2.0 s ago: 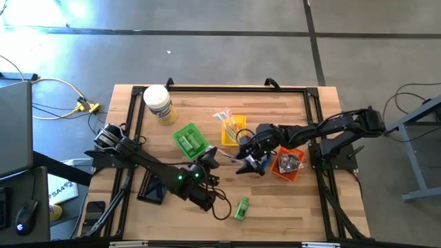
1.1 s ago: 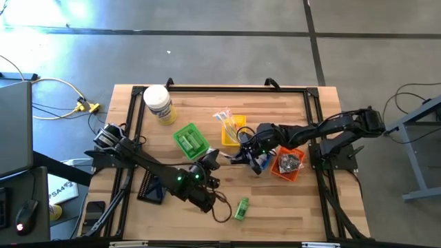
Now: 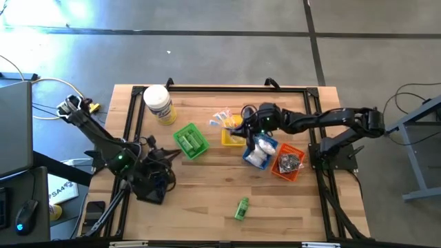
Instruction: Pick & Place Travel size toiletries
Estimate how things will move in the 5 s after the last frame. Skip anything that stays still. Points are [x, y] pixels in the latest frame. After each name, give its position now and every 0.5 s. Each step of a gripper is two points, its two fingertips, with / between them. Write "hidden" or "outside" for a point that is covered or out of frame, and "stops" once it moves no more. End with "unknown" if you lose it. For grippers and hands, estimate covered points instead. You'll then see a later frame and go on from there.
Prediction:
wrapped white toothbrush: [225, 127] [223, 116] [226, 117] [225, 122] [229, 123] stops
robot's left gripper: [181, 149]/[182, 150] [189, 146]/[189, 146] [190, 145]/[190, 145] [191, 145]/[191, 145] [191, 146]/[191, 147] [191, 146]/[191, 146] [193, 155]/[193, 155] [192, 161]/[192, 161] stops
robot's right gripper: [230, 135]/[230, 134] [227, 121]/[228, 121] [229, 125]/[230, 124] [228, 128]/[229, 126] [226, 131]/[230, 125] [226, 129]/[230, 121] [252, 137]/[252, 136] [256, 159]/[256, 159] [259, 172]/[259, 172] [249, 190]/[249, 189] [247, 210]/[240, 200]

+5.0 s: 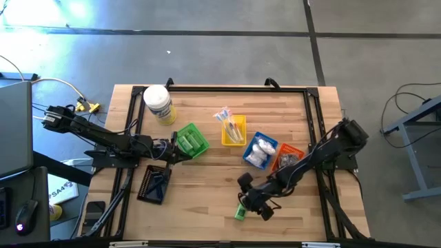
small green bottle: [242, 209] [242, 209] [239, 207] [233, 196] [228, 185] [224, 174] [221, 167] [220, 165] [219, 164] [212, 158] [199, 148]
robot's left gripper: [193, 159]/[193, 159] [193, 159]/[193, 159] [193, 159]/[193, 159] [193, 157]/[193, 157] [195, 155]/[195, 159] [209, 159]/[208, 174] [216, 160]/[216, 174] [219, 159]/[219, 173] [219, 165]/[219, 168] [220, 162]/[220, 165] [199, 146]/[199, 150]
robot's right gripper: [247, 210]/[240, 200] [247, 211]/[240, 202] [245, 210]/[239, 203] [237, 201]/[233, 194] [231, 181]/[228, 175] [226, 171]/[223, 165] [226, 166]/[223, 161] [226, 164]/[223, 160] [225, 165]/[222, 161] [231, 161]/[230, 152] [250, 163]/[249, 156]

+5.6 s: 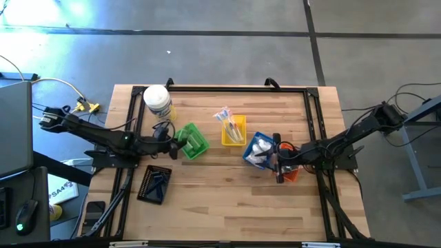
small green bottle: [184, 136] [188, 138] [192, 139] [195, 141] [198, 141] stops
robot's left gripper: [185, 140]/[187, 142] [181, 142]/[184, 143] [186, 143]/[189, 144] [188, 148]/[192, 148] [195, 148]/[199, 147] [194, 148]/[204, 148] [187, 150]/[198, 151] [186, 134]/[188, 141] [180, 134]/[180, 135] [155, 117]/[155, 117] [171, 141]/[171, 141]
robot's right gripper: [255, 163]/[255, 157] [255, 161]/[255, 155] [255, 163]/[255, 156] [256, 167]/[255, 161] [257, 169]/[256, 163] [256, 169]/[256, 163] [257, 170]/[256, 163] [259, 163]/[258, 157] [266, 135]/[265, 133] [273, 126]/[273, 126] [276, 123]/[276, 122]

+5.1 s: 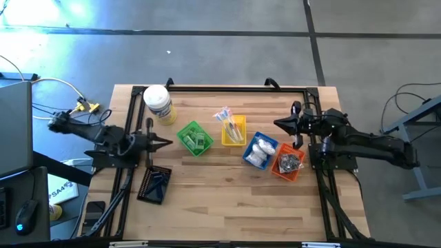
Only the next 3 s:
robot's right gripper: [275, 122]/[275, 122] [272, 116]/[272, 116] [282, 123]/[282, 123] [277, 136]/[277, 135] stops

